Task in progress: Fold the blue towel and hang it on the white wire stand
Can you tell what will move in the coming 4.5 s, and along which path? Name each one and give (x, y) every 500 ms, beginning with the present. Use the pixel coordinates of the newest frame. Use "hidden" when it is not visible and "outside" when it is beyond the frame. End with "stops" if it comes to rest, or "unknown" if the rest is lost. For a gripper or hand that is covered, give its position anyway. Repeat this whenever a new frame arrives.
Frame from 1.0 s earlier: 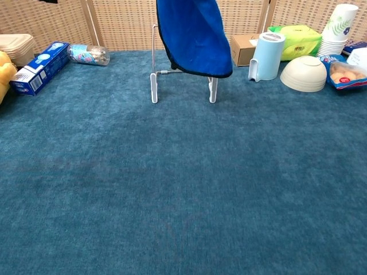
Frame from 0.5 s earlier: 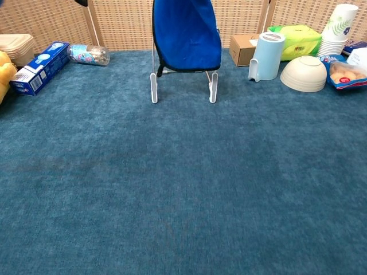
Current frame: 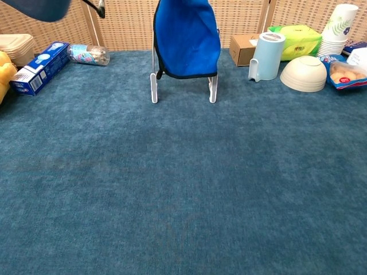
blue towel with black trim: (186, 34) (185, 38) (186, 42) (186, 48) (185, 53) stops
robot's left hand: outside outside outside outside outside outside (26, 3) outside outside outside

